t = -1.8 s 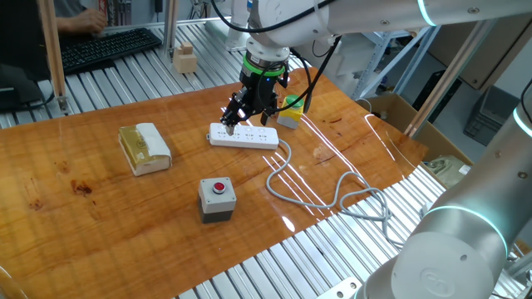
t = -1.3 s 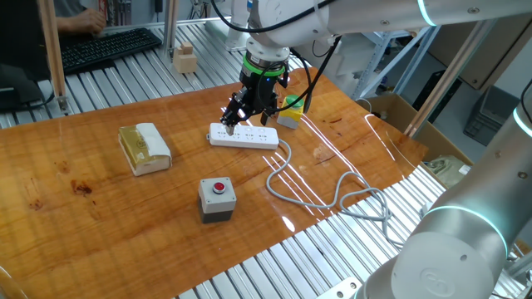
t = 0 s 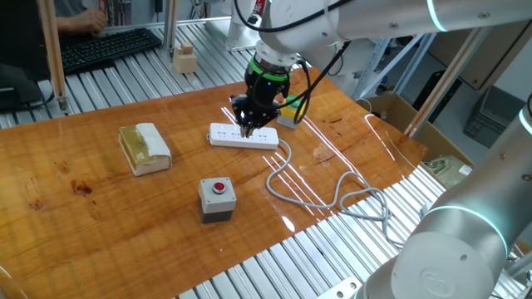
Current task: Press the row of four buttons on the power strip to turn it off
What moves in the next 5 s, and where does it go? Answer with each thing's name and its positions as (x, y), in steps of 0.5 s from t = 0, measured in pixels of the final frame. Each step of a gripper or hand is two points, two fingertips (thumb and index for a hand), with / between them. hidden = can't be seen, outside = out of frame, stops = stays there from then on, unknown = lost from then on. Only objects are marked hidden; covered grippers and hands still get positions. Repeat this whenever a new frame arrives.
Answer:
gripper: (240, 135)/(247, 136) (243, 136)/(243, 136) (241, 137)/(241, 137) (242, 137)/(242, 137) (242, 137)/(242, 137) (246, 137)/(246, 137) (250, 137)/(250, 137) (251, 137)/(251, 137) (252, 137)/(252, 137) (255, 137)/(255, 137) (260, 137)/(260, 137)

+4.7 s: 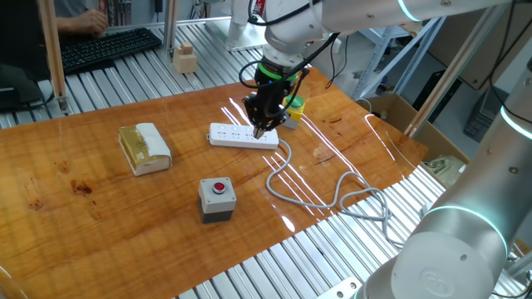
person's hand: (104, 18)/(105, 29) (104, 18)/(105, 29) (104, 18)/(105, 30) (105, 18)/(106, 30) (105, 18)/(106, 30) (105, 19)/(106, 30) (105, 19)/(106, 30) (105, 19)/(106, 30) (105, 19)/(106, 30) (102, 19)/(104, 29) (73, 22)/(73, 30)
gripper: (257, 137)/(257, 137) (262, 137)/(262, 137) (263, 138)/(263, 138) (261, 133)/(266, 136) (263, 128)/(268, 133) (265, 126)/(269, 130) (267, 123)/(271, 128) (270, 119)/(274, 123) (270, 118)/(274, 122) (270, 119)/(273, 123) (272, 115)/(275, 119)

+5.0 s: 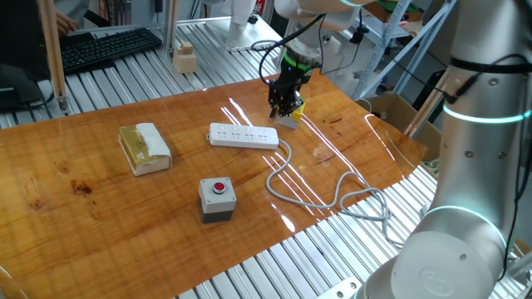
gripper: (272, 116)/(276, 120) (271, 121)/(275, 125) (270, 121)/(274, 125) (269, 120)/(277, 126) (267, 118)/(280, 128) (266, 117)/(279, 127) (262, 116)/(276, 128) (253, 113)/(273, 130) (247, 114)/(266, 131) stops

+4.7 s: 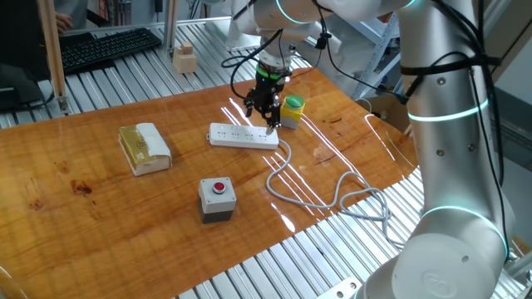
gripper: (248, 116)/(268, 132) (250, 116)/(270, 133) (249, 116)/(269, 133) (250, 117)/(267, 133) (252, 119)/(266, 133) (252, 119)/(266, 133) (252, 119)/(266, 133) (251, 115)/(269, 131) (258, 114)/(276, 131) (263, 117)/(281, 135) (268, 126)/(285, 147)

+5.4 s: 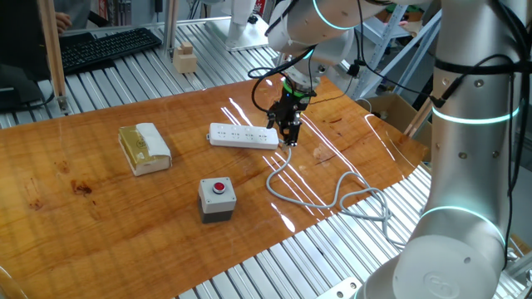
gripper: (269, 128)/(283, 149) (270, 129)/(280, 152) (268, 130)/(277, 153) (267, 130)/(276, 153) (268, 129)/(275, 152) (267, 132)/(273, 152) stops

